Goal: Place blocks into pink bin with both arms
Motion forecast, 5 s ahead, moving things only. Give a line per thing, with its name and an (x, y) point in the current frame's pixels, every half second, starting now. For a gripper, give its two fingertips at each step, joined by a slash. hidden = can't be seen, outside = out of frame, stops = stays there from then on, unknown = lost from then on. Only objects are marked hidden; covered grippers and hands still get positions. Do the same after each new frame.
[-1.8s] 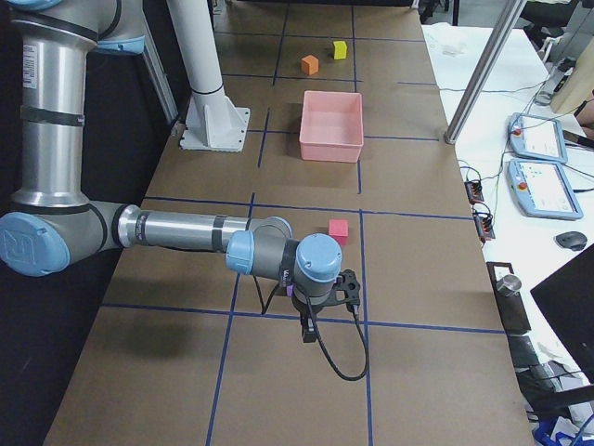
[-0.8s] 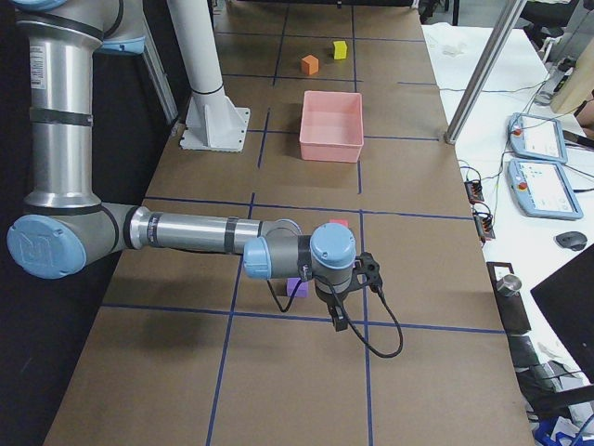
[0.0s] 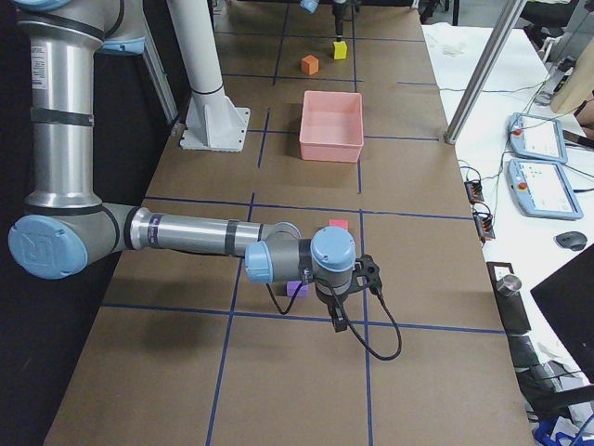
yellow block: (340, 50) (340, 50) (341, 50) (345, 50) (348, 55) (346, 69) (345, 83) (333, 96) (321, 110) (317, 114) (317, 114)
robot's left gripper: (335, 36)/(337, 44) (338, 42)/(339, 51) (336, 47)/(337, 56) (337, 51)/(337, 56) (349, 49)/(349, 54) (357, 56)/(357, 61) (341, 83)/(341, 89) (333, 87)/(333, 97) stops
robot's right gripper: (328, 291)/(337, 323) (327, 292)/(337, 324) (327, 292)/(337, 324) (327, 292)/(337, 324) (327, 292)/(337, 324) (327, 291)/(337, 323) (327, 291)/(337, 323) (331, 280)/(340, 312) (343, 239)/(349, 267) (349, 211)/(353, 234) (342, 213)/(346, 235)

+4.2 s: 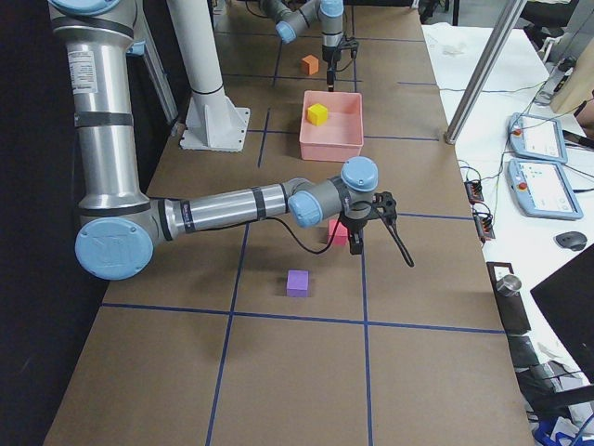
red block: (338, 231) (338, 231) (338, 231) (338, 232) (339, 222) (339, 185) (339, 148) (338, 125) (334, 128) (329, 131) (328, 132)
robot's left gripper: (332, 83)/(330, 94) (332, 83)/(330, 94) (332, 83)/(330, 94) (332, 83)/(330, 94) (332, 82)/(329, 93) (339, 62)/(333, 72) (344, 41)/(336, 50) (337, 39)/(328, 47) (333, 40)/(323, 47) (328, 45)/(317, 51) (321, 54)/(309, 61)
robot's right gripper: (348, 226)/(353, 253) (346, 210)/(350, 232) (340, 215)/(343, 237) (333, 225)/(336, 246) (334, 225)/(336, 239) (341, 194)/(344, 208) (343, 148)/(343, 161) (335, 114)/(333, 125) (333, 105)/(330, 121) (338, 110)/(336, 127) (343, 121)/(342, 138)

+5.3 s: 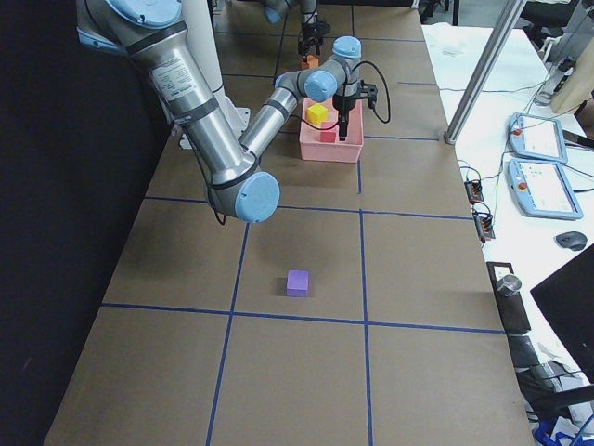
orange block: (310, 65) (310, 65) (311, 66) (320, 68) (334, 71) (342, 80) (337, 104) (335, 111) stops
robot's left gripper: (316, 57)/(305, 64) (313, 63)/(302, 70) (308, 68)/(301, 72) (323, 68)/(316, 72) (336, 71)/(330, 77) (340, 77)/(337, 85) stops
robot's right gripper: (343, 123)/(342, 140) (342, 125)/(341, 143) (346, 129)/(348, 148) (352, 162)/(360, 182) (343, 205)/(354, 228) (327, 228)/(339, 253) (314, 243)/(324, 268) (314, 257)/(317, 284) (309, 263)/(309, 290) (301, 271)/(302, 297) (299, 276)/(301, 295)

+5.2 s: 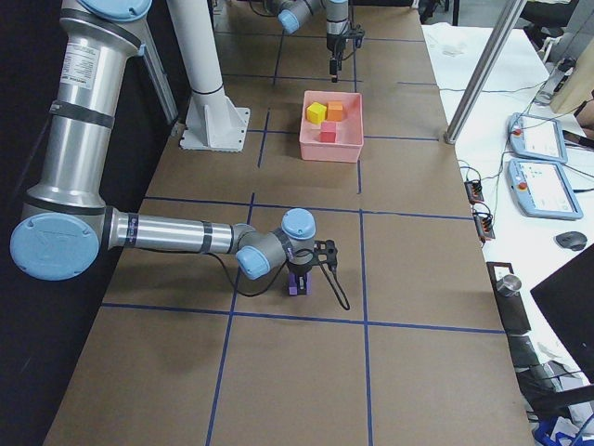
purple block: (299, 282) (311, 259) (326, 196) (341, 133) (344, 135) (348, 137) hidden hidden hidden hidden (349, 138)
robot's left gripper: (338, 74)/(334, 85) (349, 56)/(341, 67) (357, 20)/(349, 29) outside/(338, 0) outside outside outside outside stops
robot's right gripper: (300, 274)/(302, 291) (313, 249)/(315, 266) (340, 186)/(340, 201) (343, 127)/(341, 139) (346, 105)/(342, 116) (353, 102)/(349, 118) (373, 131)/(374, 150) (380, 192)/(390, 216) (340, 269)/(350, 299) (311, 298)/(317, 332) (310, 299)/(316, 333)

